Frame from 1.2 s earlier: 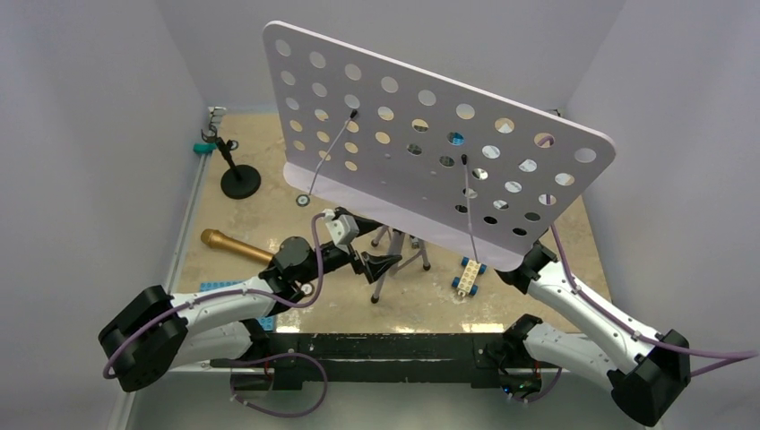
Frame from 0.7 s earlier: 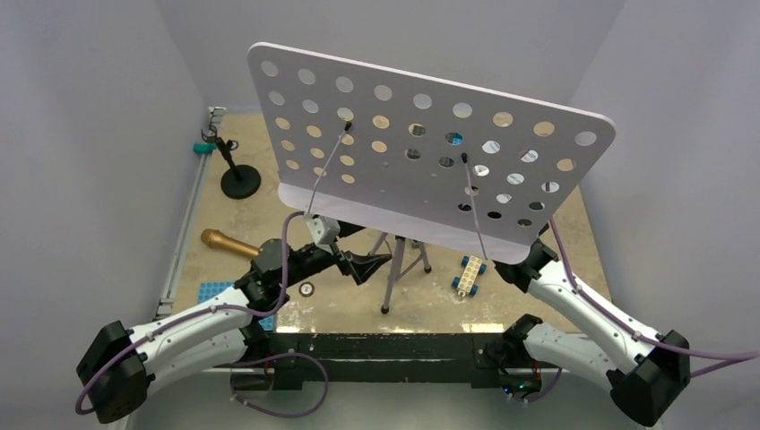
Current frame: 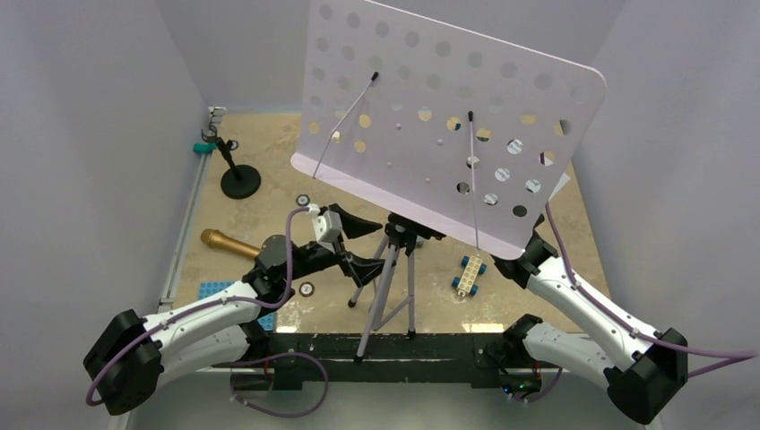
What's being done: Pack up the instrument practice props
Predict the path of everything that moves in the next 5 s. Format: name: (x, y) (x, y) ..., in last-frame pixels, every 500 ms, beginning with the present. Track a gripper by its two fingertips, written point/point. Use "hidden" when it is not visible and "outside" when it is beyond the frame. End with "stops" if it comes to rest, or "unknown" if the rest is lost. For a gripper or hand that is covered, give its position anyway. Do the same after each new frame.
lilac perforated music stand: (437, 143) (445, 143) (450, 142) (448, 140) (438, 139) (430, 137) (429, 133) (428, 129) (416, 127) (416, 128) (420, 145)
robot's left gripper: (382, 225)/(395, 259) (380, 223)/(394, 254) (335, 198)/(362, 219) (362, 223)/(370, 254) (390, 249)/(387, 272) (400, 259)/(394, 280) (400, 261)/(398, 273) (380, 245)/(385, 255) (375, 238)/(384, 245) (382, 232)/(393, 237) (383, 229)/(394, 232)
robot's right gripper: (389, 215)/(390, 210) (393, 212)/(395, 207) (396, 215)/(397, 209) (397, 215)/(398, 211) (397, 214)/(398, 210) (394, 214)/(395, 210) (393, 216)/(394, 213) (386, 199)/(387, 197) (381, 190)/(382, 190) (387, 187)/(388, 187) (393, 188)/(394, 190)

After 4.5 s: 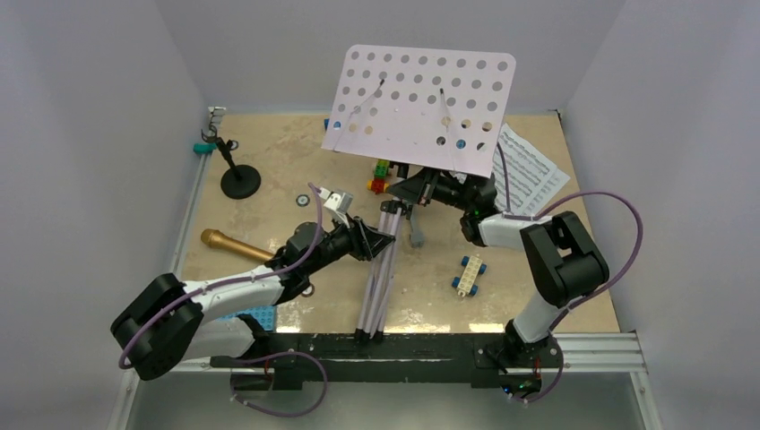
lilac perforated music stand: (416, 128) (420, 147) (420, 164) (413, 167) (410, 172) (409, 177) (410, 177) (410, 177) (410, 177) (410, 174) (410, 169)
robot's left gripper: (383, 232)/(393, 237) (384, 229)/(395, 232) (388, 233)/(399, 234) (385, 233)/(396, 234) (382, 235)/(392, 236) (378, 239)/(394, 241) (375, 222)/(396, 229) (374, 259)/(396, 269) (384, 259)/(408, 269) (385, 255)/(398, 259) (377, 246)/(391, 248)
robot's right gripper: (387, 187)/(388, 187) (394, 189)/(395, 190) (399, 197)/(401, 200) (411, 187)/(416, 195) (418, 204)/(423, 216) (425, 224)/(434, 232) (434, 238)/(446, 239) (422, 263)/(435, 259) (425, 264)/(440, 260) (429, 262)/(444, 258) (431, 259)/(447, 254)

